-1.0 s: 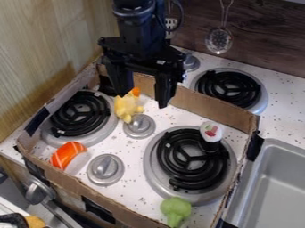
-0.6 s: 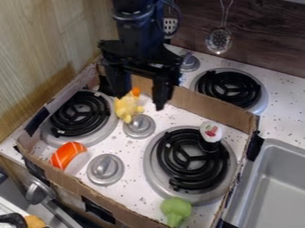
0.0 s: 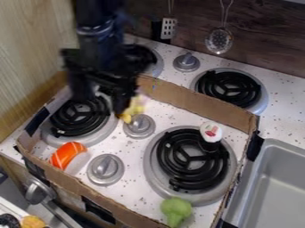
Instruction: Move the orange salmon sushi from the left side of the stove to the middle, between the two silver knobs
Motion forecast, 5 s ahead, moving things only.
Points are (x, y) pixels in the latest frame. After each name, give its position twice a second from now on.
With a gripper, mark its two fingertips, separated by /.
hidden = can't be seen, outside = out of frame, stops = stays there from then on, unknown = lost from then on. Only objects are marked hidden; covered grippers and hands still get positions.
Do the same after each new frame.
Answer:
orange salmon sushi: (70, 157) (70, 157) (70, 157) (70, 157) (69, 157) (69, 159) (74, 150) (86, 128) (97, 106) (116, 103) (129, 115)
black robot gripper: (84, 101)/(119, 114) (50, 120)/(84, 134) (49, 131)/(80, 145) (47, 142)/(77, 155) (50, 155)/(77, 168) (54, 163)/(78, 175) (62, 155)/(84, 166) (74, 133)/(97, 144) (85, 112)/(110, 122) (105, 108)/(130, 117) (118, 119)/(142, 128)

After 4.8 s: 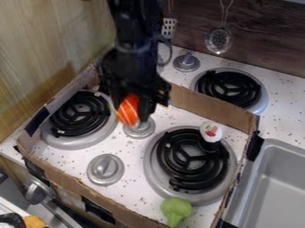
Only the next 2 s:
orange salmon sushi: (131, 109) (127, 124) (123, 139) (127, 146) (131, 148)
black robot gripper: (120, 113)/(143, 121) (116, 128)/(139, 137) (113, 143)/(135, 153) (111, 135)/(141, 145) (99, 113)/(134, 127)

